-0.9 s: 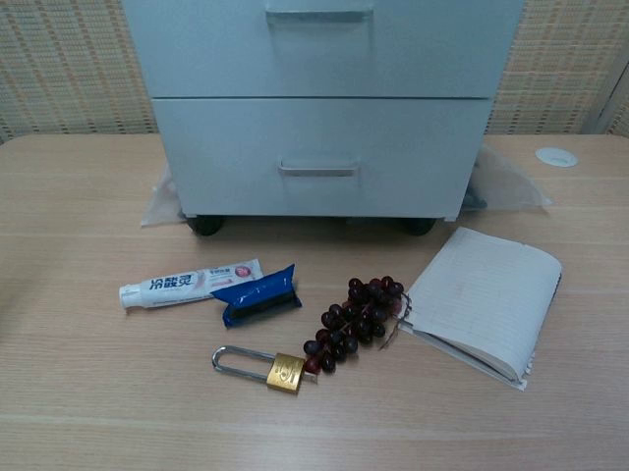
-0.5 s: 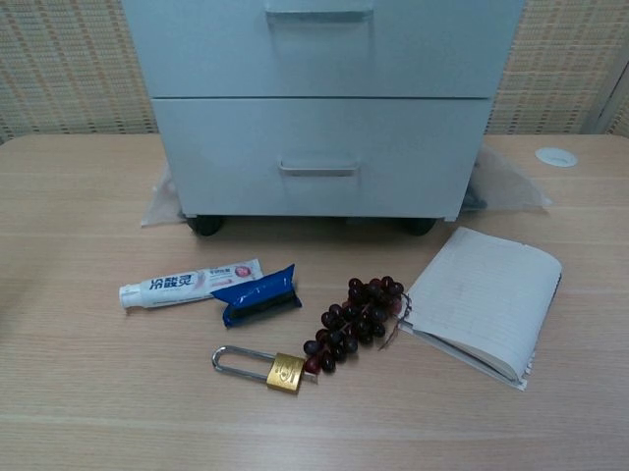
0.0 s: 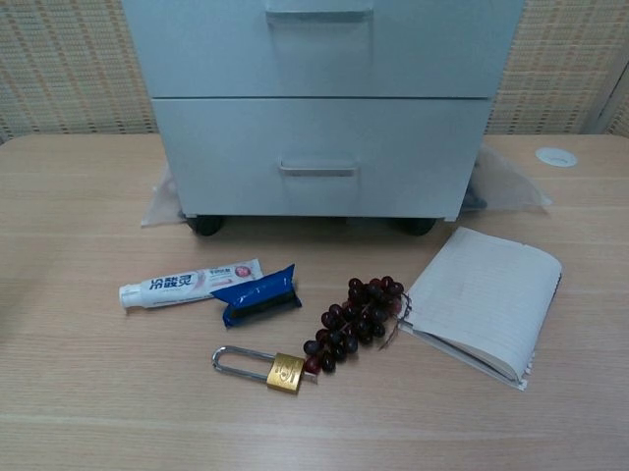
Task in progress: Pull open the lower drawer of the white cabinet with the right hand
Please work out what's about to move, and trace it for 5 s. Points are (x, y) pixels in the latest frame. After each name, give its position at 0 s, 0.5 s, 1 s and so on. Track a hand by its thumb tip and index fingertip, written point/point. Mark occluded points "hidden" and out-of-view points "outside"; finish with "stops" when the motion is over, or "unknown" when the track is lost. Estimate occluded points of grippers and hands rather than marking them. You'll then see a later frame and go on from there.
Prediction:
white cabinet drawer: (322, 39) (322, 39) (322, 39) (322, 39) (322, 40) (322, 43) (321, 50) (320, 55) (319, 62) (318, 69) (318, 73)
right robot hand: outside (538, 92)/(466, 27) (466, 80)/(393, 10) (412, 74)/(342, 2) (397, 83)/(333, 10) (400, 96)/(334, 17) (413, 109)/(336, 26) (416, 118)/(333, 33) (412, 131)/(324, 42) (411, 140)/(306, 48) (487, 90)/(384, 20)

